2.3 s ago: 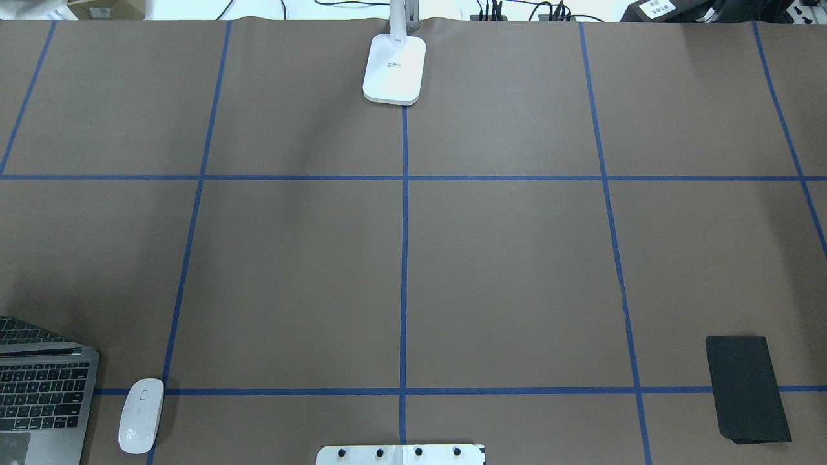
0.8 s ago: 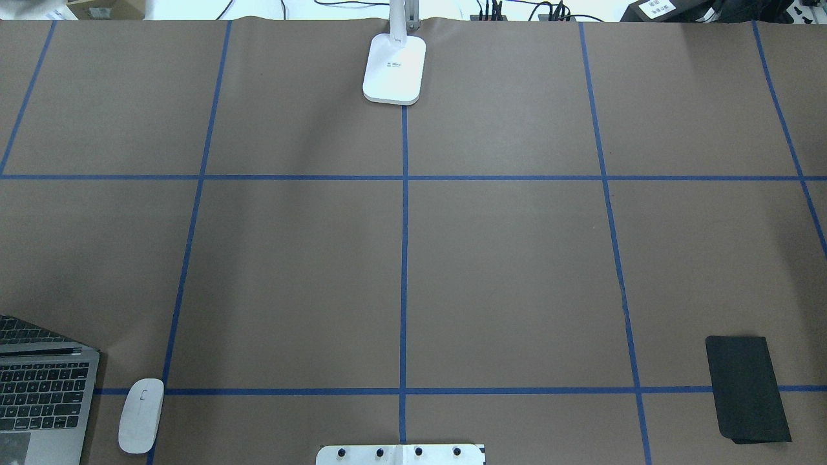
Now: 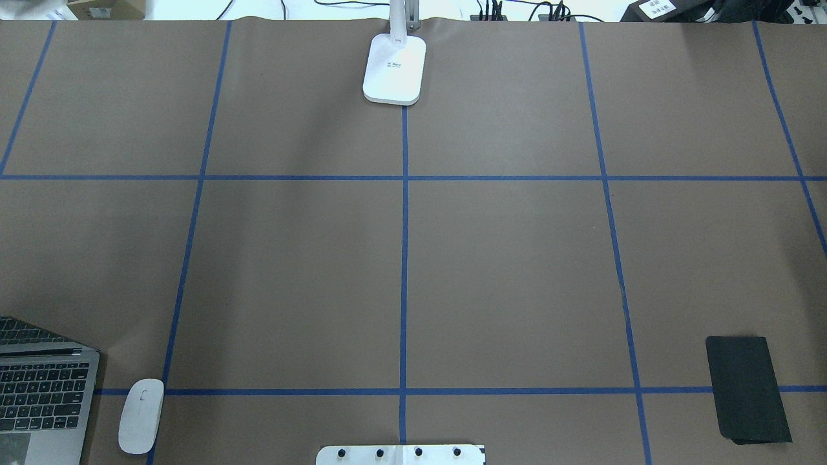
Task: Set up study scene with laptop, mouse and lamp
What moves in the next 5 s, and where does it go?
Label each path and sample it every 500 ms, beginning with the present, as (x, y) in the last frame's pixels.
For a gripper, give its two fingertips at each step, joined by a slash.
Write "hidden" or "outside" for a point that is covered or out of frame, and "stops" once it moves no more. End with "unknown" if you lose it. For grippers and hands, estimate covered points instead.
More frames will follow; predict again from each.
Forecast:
grey open laptop: (21, 391) (21, 391) (20, 392) (19, 399) (30, 400) (77, 337) (140, 247) (202, 188) (275, 147) (329, 132) (360, 147)
robot's left gripper: outside outside outside outside outside outside (86, 159)/(88, 156) (181, 103)/(182, 100) (268, 68)/(269, 65) (330, 54)/(330, 50) (370, 87)/(370, 83)

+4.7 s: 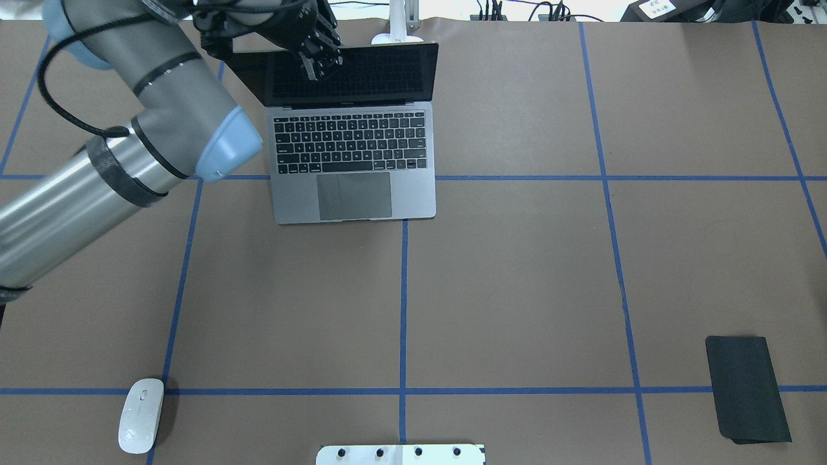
grey open laptop: (346, 132) (369, 157) (374, 161) stops
black mouse pad: (748, 389) (748, 389) (748, 389) (748, 389) (748, 389) (748, 389) (748, 389) (748, 389) (748, 389) (740, 390) (721, 384)
robot's left gripper: (349, 64)/(349, 61) (376, 94)/(376, 91) (370, 106)/(372, 89) (290, 122)/(311, 67) (172, 121)/(218, 77) (22, 100)/(87, 89) outside/(11, 125) outside outside outside outside
robot's right gripper: outside outside outside outside outside outside outside (778, 336)/(812, 341) (753, 368)/(787, 368) (735, 389)/(774, 388) (740, 393)/(749, 393)

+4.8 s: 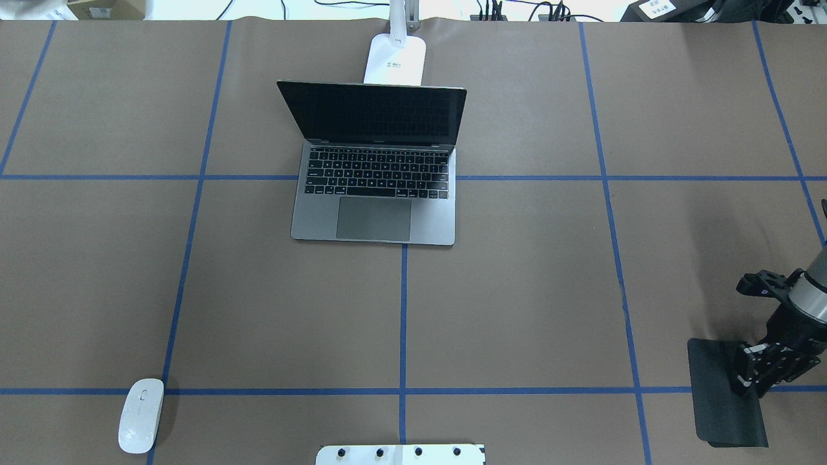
black mouse pad: (725, 393) (714, 365) (682, 281) (626, 213) (580, 203) (534, 194) (526, 197) (522, 203) stops
robot's left gripper: outside outside outside outside outside outside outside outside (27, 238)/(83, 226) (115, 309)/(170, 304) (115, 371)/(171, 372)
robot's right gripper: (737, 393)/(756, 393) (737, 373)/(738, 373) (697, 285)/(698, 285) (633, 214)/(634, 214) (581, 174)/(582, 174) (561, 164)/(570, 164) (567, 172)/(616, 171) (600, 176)/(657, 167) (681, 179)/(735, 159) (727, 176)/(779, 155) (740, 172)/(793, 150)

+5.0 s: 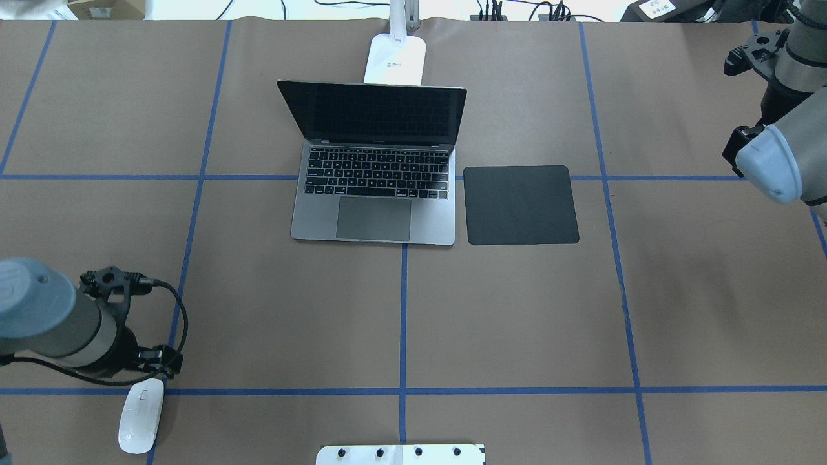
white computer mouse: (141, 416) (141, 416) (145, 415) (157, 404) (174, 379) (202, 350) (287, 301) (372, 253) (448, 214) (488, 210) (492, 209)
robot's left gripper: (115, 369)/(171, 370) (110, 410)/(166, 413) (118, 434)/(171, 437) (131, 433)/(167, 436) (133, 414)/(169, 419) (190, 371)/(223, 375) (278, 311)/(311, 315) (367, 275)/(401, 276) (444, 249)/(478, 247) (481, 234)/(513, 232) (480, 225)/(511, 223)
robot's right gripper: (740, 172)/(792, 151) (742, 170)/(795, 148) (744, 168)/(798, 147) (744, 168)/(798, 146) (746, 166)/(800, 144) (747, 167)/(801, 147) (748, 181)/(801, 164) (764, 183)/(817, 167) stops

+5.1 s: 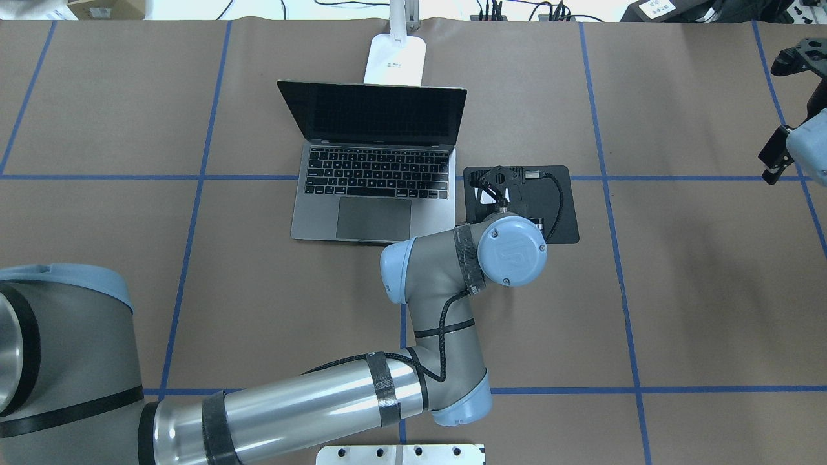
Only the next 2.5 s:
robot's left gripper: (480, 223)/(511, 221) (481, 221)/(531, 219) (388, 235)/(444, 236) (241, 201)/(299, 206) (67, 170)/(128, 180) outside
robot's right gripper: (770, 180)/(821, 167) (772, 175)/(824, 162) (777, 153)/outside (788, 139)/outside (814, 142)/outside outside

